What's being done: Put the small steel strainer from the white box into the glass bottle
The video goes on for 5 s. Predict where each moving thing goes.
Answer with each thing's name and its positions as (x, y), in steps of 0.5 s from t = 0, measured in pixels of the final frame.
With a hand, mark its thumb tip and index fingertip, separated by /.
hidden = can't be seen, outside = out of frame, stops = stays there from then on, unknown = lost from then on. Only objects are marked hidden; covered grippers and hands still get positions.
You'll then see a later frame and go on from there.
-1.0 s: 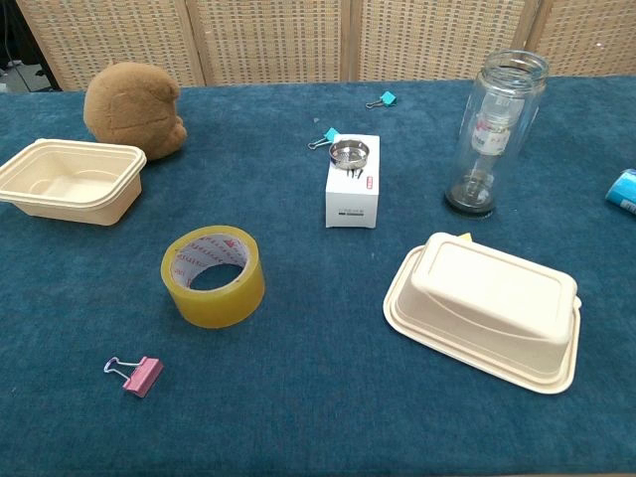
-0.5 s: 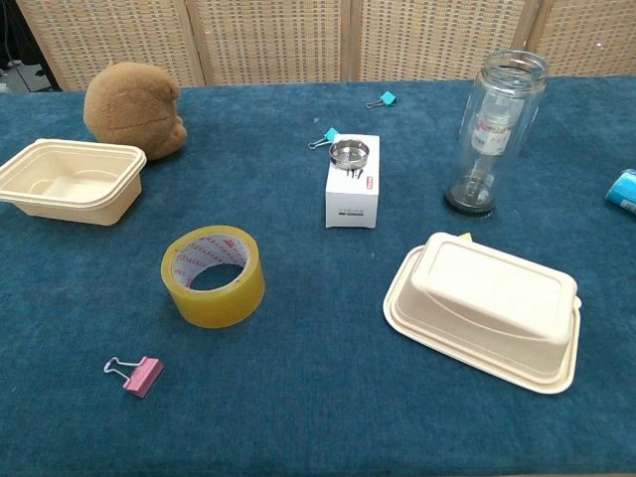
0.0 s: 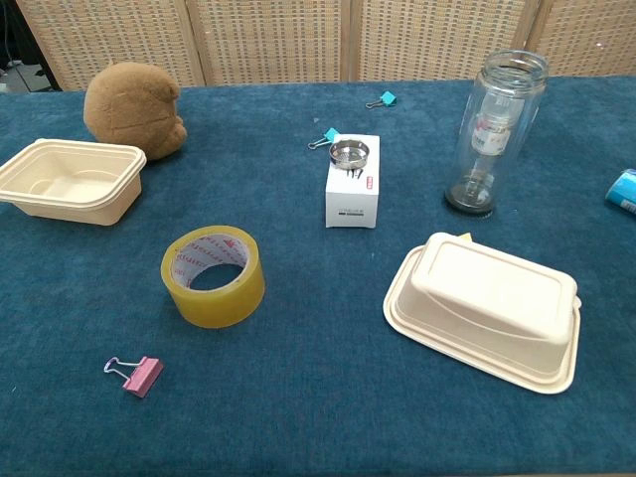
small steel strainer: (349, 154) (349, 154) (349, 154) (349, 154) (349, 154) (349, 154) (349, 155) (351, 135) (356, 83) (443, 15) (519, 14)
five-fingered robot hand: outside (481, 91)/(463, 0) (412, 121)/(384, 66) (364, 134)/(350, 108) (350, 148)/(341, 128) (345, 145)/(343, 135) (343, 148)/(345, 142) (346, 123)/(349, 119) (355, 65)/(355, 62) outside (537, 0)/(535, 0)

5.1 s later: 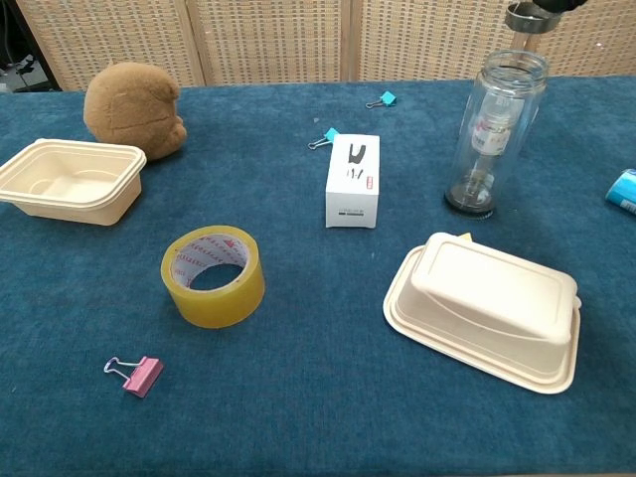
small steel strainer: (533, 17) (538, 41) (529, 55) (523, 57) (519, 58) (517, 62) (515, 67) stops
five-fingered robot hand: (537, 0)/(535, 0) (540, 21)/(539, 16) (531, 36)/(532, 31) (527, 37)/(529, 33) (522, 38)/(523, 34) (525, 35)/(516, 39) (533, 28)/(508, 44) (542, 14)/(514, 34) (558, 50)/(523, 65) (569, 52)/(527, 63) (575, 58)/(531, 64)

